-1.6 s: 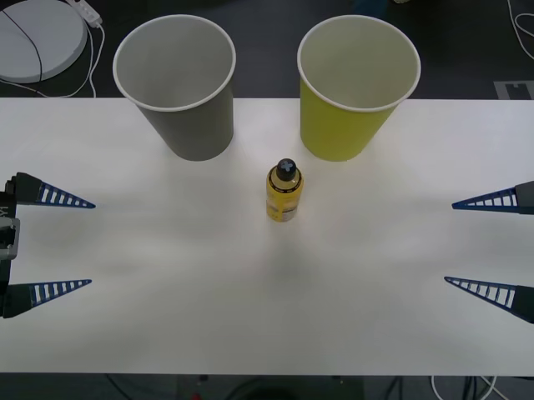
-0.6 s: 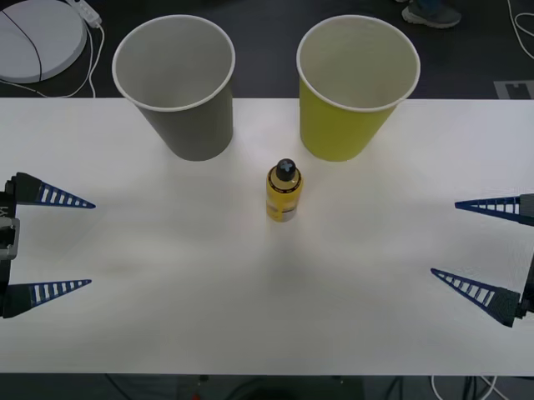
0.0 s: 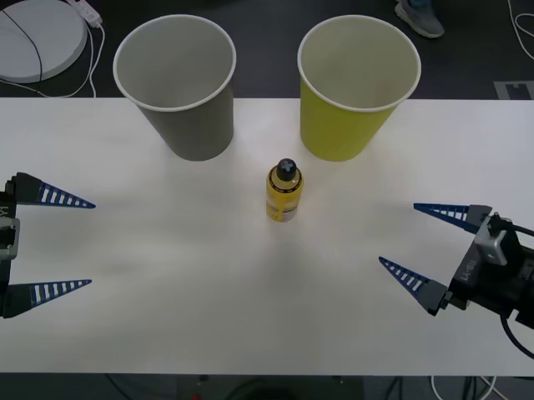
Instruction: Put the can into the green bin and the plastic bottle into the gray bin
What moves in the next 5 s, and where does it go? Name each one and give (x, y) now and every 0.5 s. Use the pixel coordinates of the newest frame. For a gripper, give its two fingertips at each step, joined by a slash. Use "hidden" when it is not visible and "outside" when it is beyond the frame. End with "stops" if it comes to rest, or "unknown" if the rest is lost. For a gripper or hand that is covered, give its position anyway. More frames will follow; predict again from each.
robot's right gripper: (381, 259)/(413, 209) (355, 256)/(392, 214) (336, 250)/(373, 213) (322, 243)/(357, 205) (309, 237)/(343, 200) (293, 225)/(327, 188) (278, 208)/(314, 172) (265, 203)/(300, 166) (255, 203)/(290, 165) (251, 201)/(286, 163) (261, 190)/(278, 172)

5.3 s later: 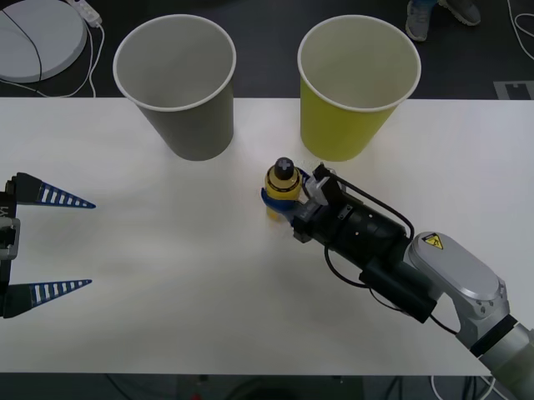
yellow plastic bottle with black cap: (282, 190) (285, 188) (302, 189) (319, 190) (336, 181) (350, 168) (357, 154) (365, 142) (364, 128) (356, 103) (335, 82)
robot's right gripper: (266, 185)/(273, 177) (269, 182)/(276, 174) (285, 186)/(293, 177) (302, 182)/(310, 173) (316, 174)/(323, 164) (329, 161)/(336, 151) (334, 149)/(341, 139) (337, 139)/(345, 128) (337, 124)/(344, 114) (329, 99)/(337, 88) (304, 83)/(311, 72)

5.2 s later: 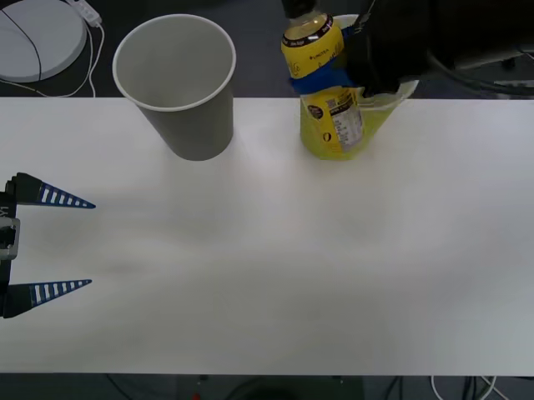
yellow plastic bottle with black cap: (323, 75) (291, 37) (262, 31) (234, 28) (211, 24) (186, 19) (169, 20) (164, 32) (177, 80) (180, 93) (180, 93)
robot's right gripper: (293, 72)/(301, 61) (261, 32)/(270, 21) (222, 9)/outside (199, 12)/(210, 4) (196, 29)/(207, 22) (159, 4)/outside (141, 1)/outside (122, 8)/outside (113, 11)/outside outside outside

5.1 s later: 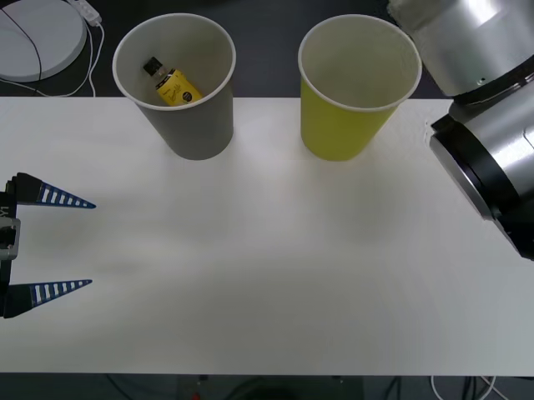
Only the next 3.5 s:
robot's right gripper: outside (153, 3)/outside (189, 55)/(236, 2) (244, 116)/(284, 58) (297, 153)/(331, 93) (350, 205)/(373, 138) (385, 259)/(397, 186) (396, 280)/(400, 207)

